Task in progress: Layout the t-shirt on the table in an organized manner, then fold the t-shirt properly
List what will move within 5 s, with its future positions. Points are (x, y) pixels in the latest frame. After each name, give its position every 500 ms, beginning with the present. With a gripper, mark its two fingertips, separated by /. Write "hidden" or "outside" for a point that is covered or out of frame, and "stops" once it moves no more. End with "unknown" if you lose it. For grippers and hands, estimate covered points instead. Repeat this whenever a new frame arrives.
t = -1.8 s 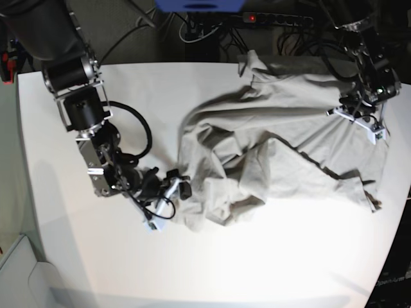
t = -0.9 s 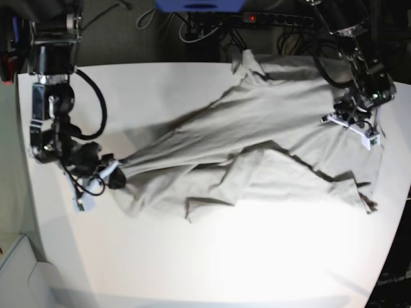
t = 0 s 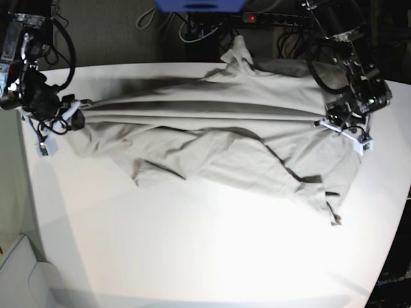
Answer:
light grey t-shirt: (241, 131) (245, 130) (245, 130) (245, 132) (230, 138) (223, 145) (218, 151) (215, 155) (215, 155) (214, 156) (212, 158)
robot's left gripper: (333, 124)/(331, 125) (334, 124)/(332, 125) (334, 125)/(332, 126) (334, 125)/(332, 126) (334, 125)/(332, 126) (334, 125)/(332, 126) (334, 125)/(332, 126) (337, 131)/(335, 132) (342, 171)/(340, 172) (325, 184)/(324, 185) (339, 177)/(338, 178)
robot's right gripper: (83, 126)/(77, 127) (110, 157)/(93, 166) (156, 171)/(143, 181) (164, 165)/(159, 171) (135, 215)/(134, 215) (114, 254)/(113, 254) (116, 270)/(115, 270) (117, 240)/(99, 244) (111, 179)/(92, 181) (110, 160)/(92, 164) (92, 192)/(76, 191)

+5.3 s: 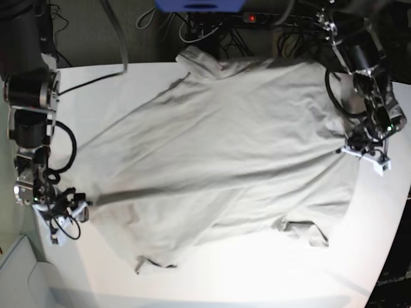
light grey t-shirt: (212, 159) (211, 160) (210, 160) (211, 159) (215, 157) (223, 150) (211, 152) (206, 153) (210, 155) stops
robot's left gripper: (350, 147)/(348, 148) (338, 198)/(336, 198) (313, 211)/(312, 211) (326, 192)/(325, 192) (333, 169)/(332, 170) (317, 140)/(316, 140) (246, 130)/(244, 130) (266, 121)/(264, 121) (273, 136)/(271, 137) (294, 193)/(291, 194) (290, 194)/(288, 195)
robot's right gripper: (88, 218)/(71, 217) (112, 179)/(92, 184) (152, 143)/(148, 143) (146, 147)/(144, 147) (142, 186)/(140, 186) (194, 203)/(192, 203) (214, 192)/(213, 193) (209, 196)/(208, 197) (199, 147)/(193, 151) (221, 101)/(205, 111) (228, 92)/(213, 101)

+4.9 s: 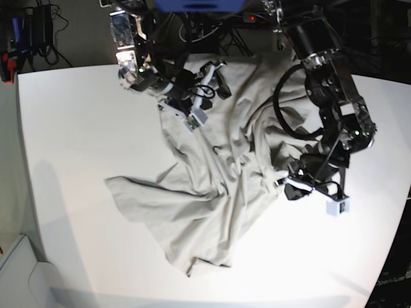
light grey t-shirt: (212, 155) (212, 156) (201, 156) (170, 157) (136, 163) (136, 163) (138, 163) (140, 163) (146, 163) (160, 161) (175, 164)
robot's left gripper: (290, 194)/(288, 195) (289, 195)/(287, 196) (278, 203)/(276, 204) (254, 216)/(252, 216) (222, 227)/(220, 227) (209, 243)/(207, 243) (209, 213)/(207, 213) (237, 199)/(235, 199) (251, 169)/(250, 169) (270, 135)/(268, 136) (303, 90)/(301, 91)
robot's right gripper: (226, 91)/(210, 101) (234, 96)/(219, 104) (184, 120)/(170, 129) (109, 169)/(94, 173) (100, 178)/(82, 184) (123, 157)/(104, 164) (122, 161)/(101, 169) (121, 163)/(101, 172) (134, 130)/(115, 137) (126, 145)/(110, 150) (97, 186)/(82, 187)

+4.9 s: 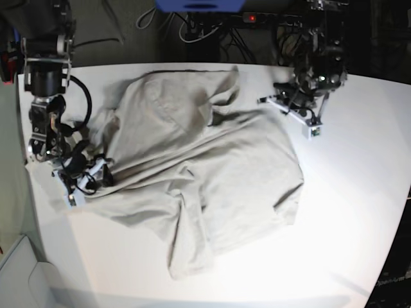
light grey t-shirt: (177, 162) (166, 175) (166, 175) (166, 175) (166, 175) (166, 175) (170, 175) (170, 175) (170, 175) (174, 173) (182, 170)
robot's left gripper: (293, 101)/(291, 102) (296, 121)/(294, 121) (290, 198)/(287, 199) (300, 193)/(278, 204) (294, 190)/(283, 196) (289, 186)/(288, 186) (359, 154)/(359, 154) (335, 170)/(323, 177) (314, 164)/(285, 179) (285, 178)/(283, 179) (331, 151)/(330, 152)
robot's right gripper: (106, 181)/(90, 183) (102, 189)/(86, 192) (96, 188)/(80, 190) stops

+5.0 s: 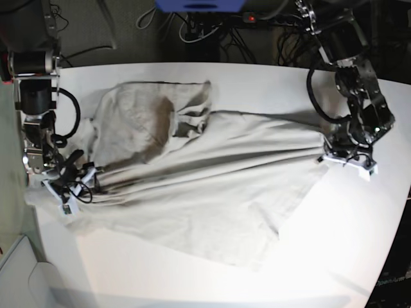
light grey t-shirt: (182, 170) (205, 161) (216, 155) (224, 150) (228, 146) (220, 146) (208, 147) (206, 147) (204, 150) stops
robot's left gripper: (331, 151)/(330, 152) (354, 126)/(353, 127) (361, 115)/(359, 116) (374, 98)/(373, 99) (381, 94)/(371, 101) (384, 87)/(369, 97) (390, 135)/(376, 148) (330, 160)/(316, 171) (332, 184)/(317, 192) (347, 194)/(332, 203) (338, 188)/(321, 197)
robot's right gripper: (98, 189)/(82, 192) (124, 195)/(109, 201) (142, 193)/(128, 202) (133, 204)/(118, 215) (125, 157)/(109, 167) (118, 153)/(103, 161) (75, 158)/(59, 163) (69, 167)/(52, 172) (69, 167)/(52, 173) (69, 167)/(52, 173) (79, 165)/(62, 170)

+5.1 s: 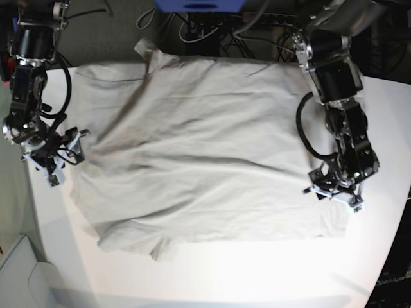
light grey t-shirt: (207, 151) (207, 152) (207, 153) (203, 160) (203, 162) (203, 162) (203, 162) (203, 162) (203, 162) (211, 164) (211, 164)
robot's left gripper: (335, 178)/(318, 186) (332, 166)/(316, 173) (330, 181)/(315, 189) (327, 202)/(311, 210) (339, 230)/(324, 240) (326, 209)/(311, 218) (329, 213)/(313, 222) (329, 201)/(312, 210) (319, 130)/(300, 137) (338, 134)/(321, 141) (337, 134)/(319, 141)
robot's right gripper: (83, 160)/(66, 166) (105, 163)/(88, 171) (101, 184)/(85, 186) (95, 199)/(80, 201) (103, 215)/(86, 220) (103, 212)/(86, 219) (122, 213)/(105, 219) (137, 226)/(120, 231) (133, 219)/(116, 224) (124, 219)/(107, 225) (126, 211)/(110, 217)

